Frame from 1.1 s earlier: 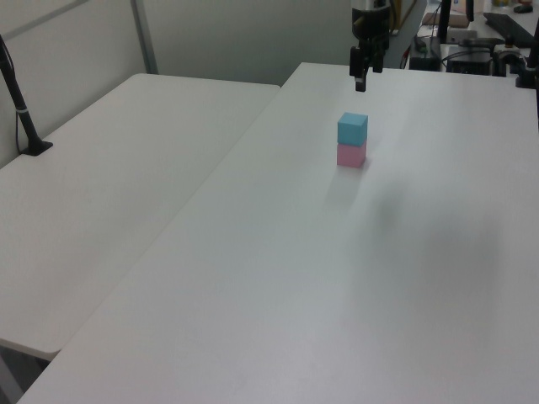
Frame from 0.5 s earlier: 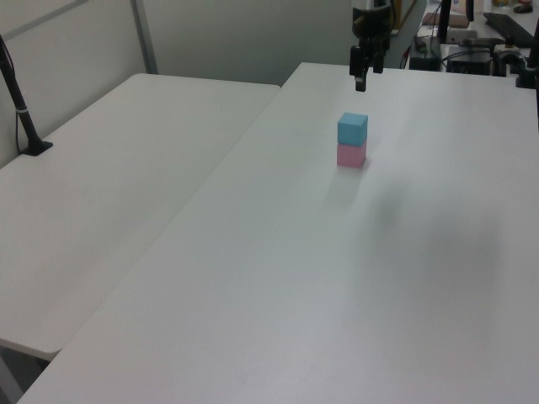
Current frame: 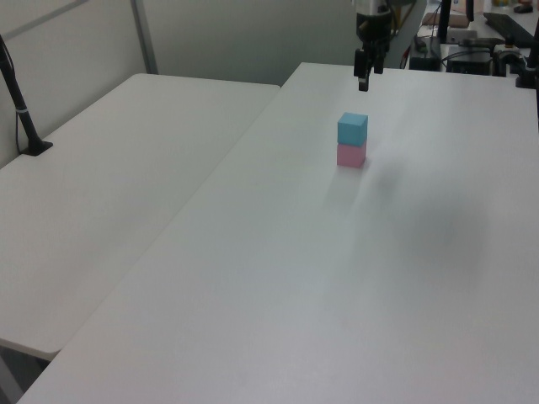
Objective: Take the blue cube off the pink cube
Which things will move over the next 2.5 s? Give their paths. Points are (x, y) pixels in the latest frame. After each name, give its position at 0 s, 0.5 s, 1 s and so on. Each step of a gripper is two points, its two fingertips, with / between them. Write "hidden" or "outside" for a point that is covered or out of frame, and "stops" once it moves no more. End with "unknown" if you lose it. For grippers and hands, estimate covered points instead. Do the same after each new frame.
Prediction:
blue cube: (353, 129) (353, 129) (352, 128) (347, 133) (332, 168) (328, 189)
gripper: (378, 75)/(365, 91) (367, 106)/(354, 123) (365, 119)/(355, 133) (359, 119)/(352, 130) (341, 167)/(334, 179) (338, 149)/(325, 170)

